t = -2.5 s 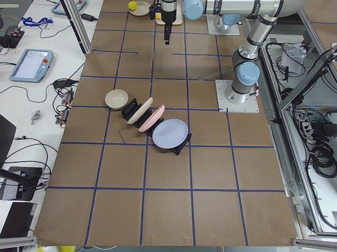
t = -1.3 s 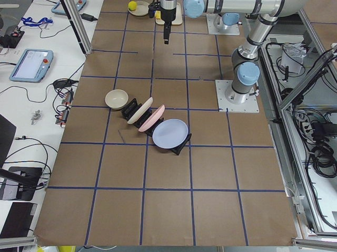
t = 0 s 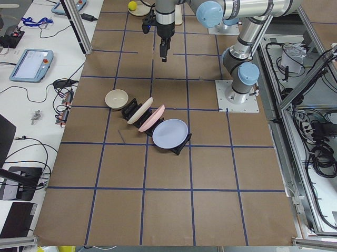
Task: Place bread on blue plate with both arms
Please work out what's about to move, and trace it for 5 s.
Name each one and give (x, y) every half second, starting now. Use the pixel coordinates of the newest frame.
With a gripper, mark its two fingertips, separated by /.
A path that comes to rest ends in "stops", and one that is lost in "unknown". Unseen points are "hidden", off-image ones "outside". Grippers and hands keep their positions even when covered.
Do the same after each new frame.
blue plate: (170, 133) (170, 133) (170, 133) (170, 133) (170, 133) (170, 133) (170, 133) (170, 133) (170, 133) (170, 133) (177, 126)
robot's left gripper: (165, 68)/(168, 55) (167, 95)/(171, 80) (167, 126)/(172, 110) (163, 148)/(168, 130) (163, 151)/(168, 134) (164, 154)/(167, 137) (165, 154)/(168, 139) (166, 151)/(168, 142) (167, 149)/(168, 144) (167, 148)/(168, 146) (168, 149)/(168, 148)

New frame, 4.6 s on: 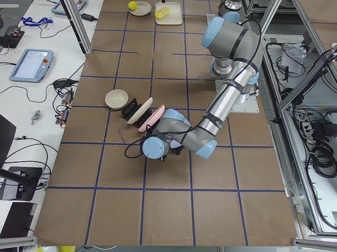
blue plate: (170, 133) (179, 123) (189, 114) (192, 102) (173, 82) (153, 63) (147, 54) (148, 51) (152, 51) stops
robot's left gripper: (167, 148)/(168, 147) (169, 149)/(169, 148) (177, 143)/(177, 143) (185, 116)/(185, 115) (164, 84)/(165, 84) (149, 68)/(149, 68) (142, 60)/(142, 60) (144, 56)/(144, 56) (151, 59)/(152, 58) (151, 59)/(151, 55) (147, 58)/(148, 48)

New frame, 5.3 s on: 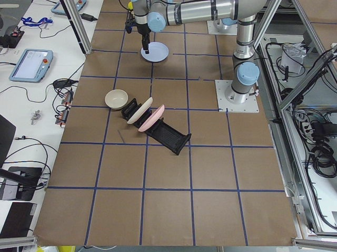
robot's left gripper: (148, 53)/(149, 43) (158, 47)/(159, 37) (160, 46)/(162, 35) stops
robot's right gripper: (163, 5)/outside (164, 3)/outside (164, 3)/outside (163, 7)/(160, 0) (164, 13)/(159, 6) (164, 14)/(160, 9) (163, 13)/(161, 11) (164, 5)/(163, 4) (160, 8)/(159, 7) (152, 13)/(151, 12) (148, 29)/(148, 28)

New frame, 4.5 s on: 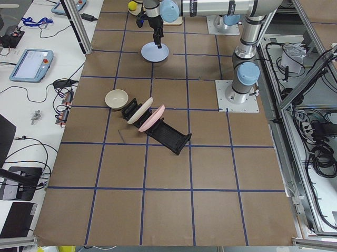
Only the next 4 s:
yellow bread: hidden (146, 31) (148, 36) (151, 43) (153, 47) stops
robot's right gripper: (152, 12)/(152, 12) (148, 28)/(148, 27) (149, 38)/(149, 38) (153, 45)/(153, 43) (154, 45)/(154, 41) (148, 27)/(148, 20) (146, 0)/outside outside outside

